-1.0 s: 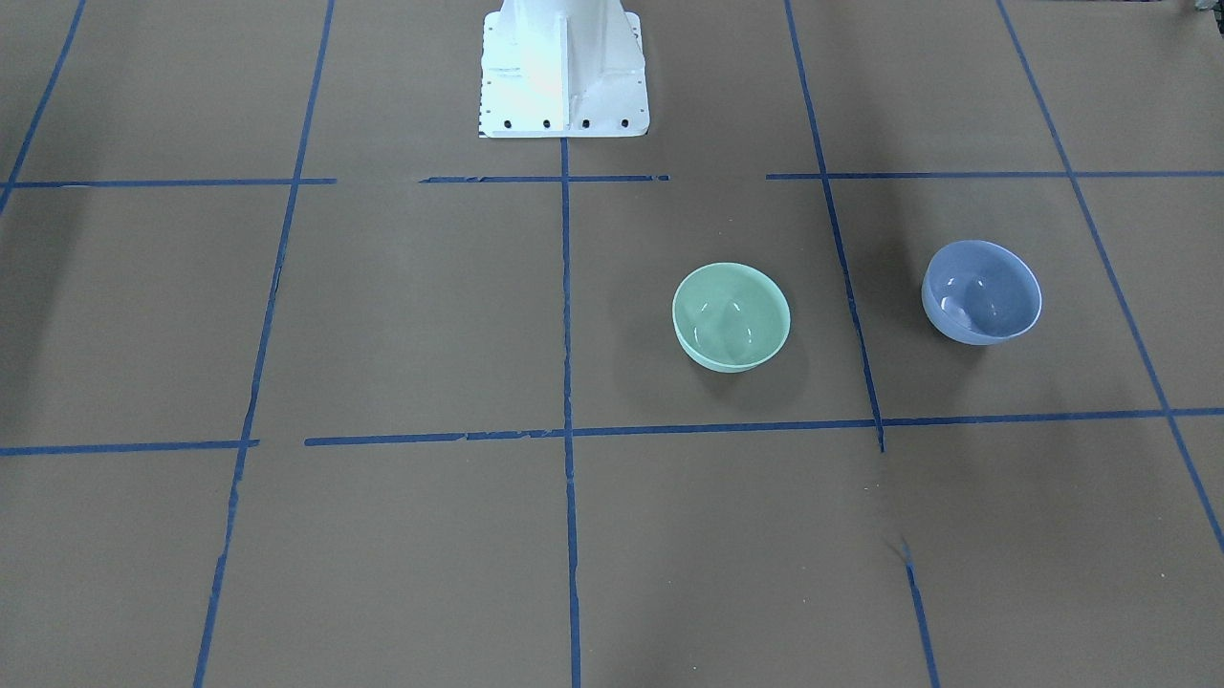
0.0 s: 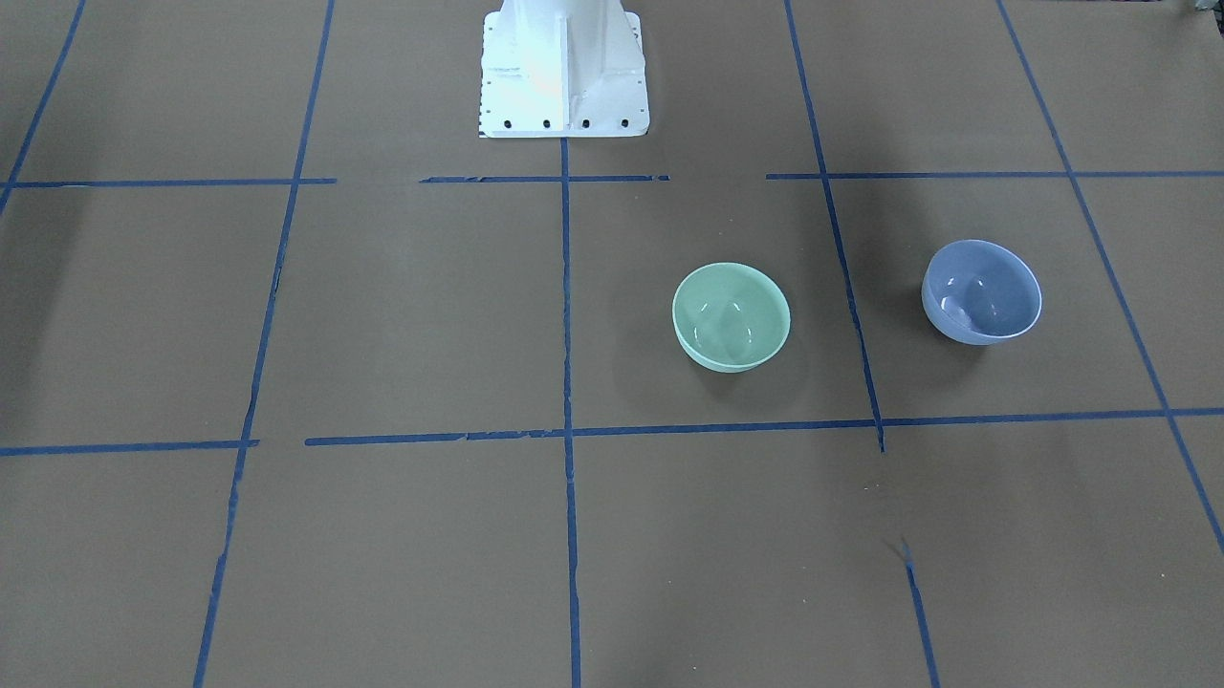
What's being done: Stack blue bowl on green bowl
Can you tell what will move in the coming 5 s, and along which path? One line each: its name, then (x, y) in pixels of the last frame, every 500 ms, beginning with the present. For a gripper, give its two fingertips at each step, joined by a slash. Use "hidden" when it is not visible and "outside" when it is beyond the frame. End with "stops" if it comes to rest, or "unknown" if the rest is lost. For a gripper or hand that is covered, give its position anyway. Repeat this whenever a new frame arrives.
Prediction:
blue bowl: (981, 292) (981, 292) (981, 292) (979, 290) (975, 285) (1004, 269) (1067, 240) (1028, 229) (892, 237) (755, 244) (746, 278)
robot's left gripper: outside (1204, 262)/(1135, 249) (1095, 274)/(1034, 266) (1053, 284)/(997, 278) (1028, 292)/(1001, 289) (1018, 282)/(1015, 281) (1117, 257)/(1114, 257) (1104, 215)/(1100, 214) (898, 193)/(894, 192) (803, 247)/(799, 247) (790, 285)/(787, 285)

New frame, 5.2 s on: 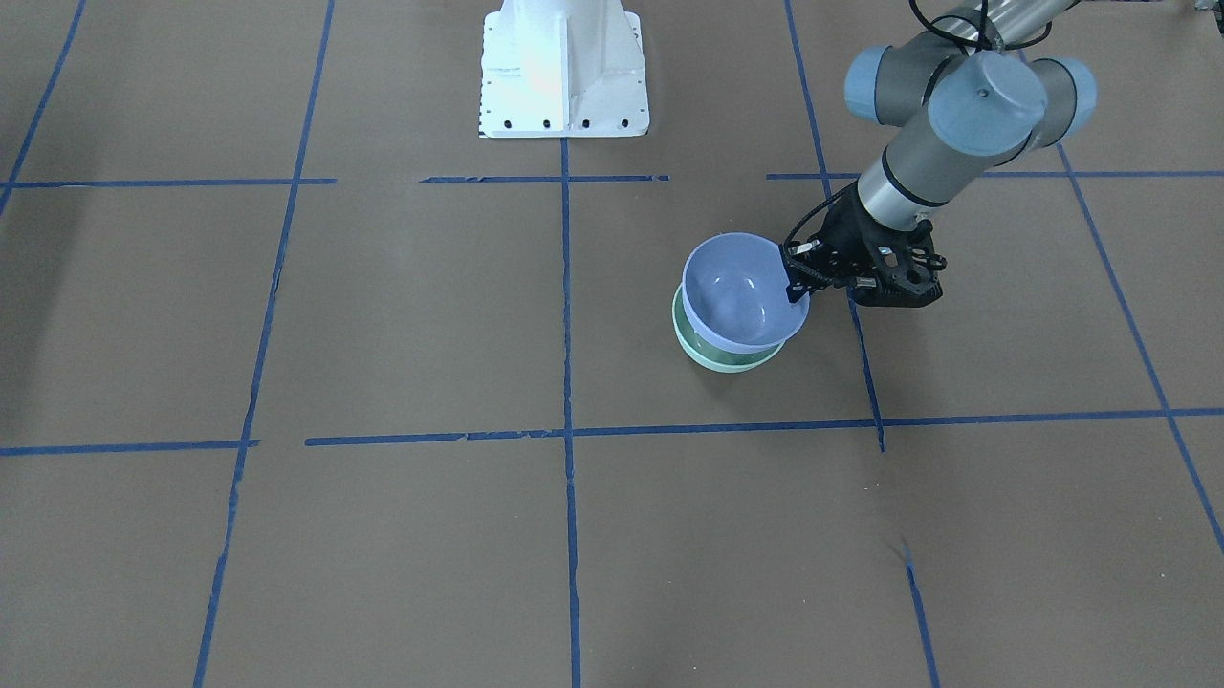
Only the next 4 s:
robot's left gripper: (792, 294)/(789, 294) (797, 297)/(783, 296) (825, 290)/(764, 284) (933, 310)/(864, 293) (1177, 304)/(1099, 283) outside outside outside outside

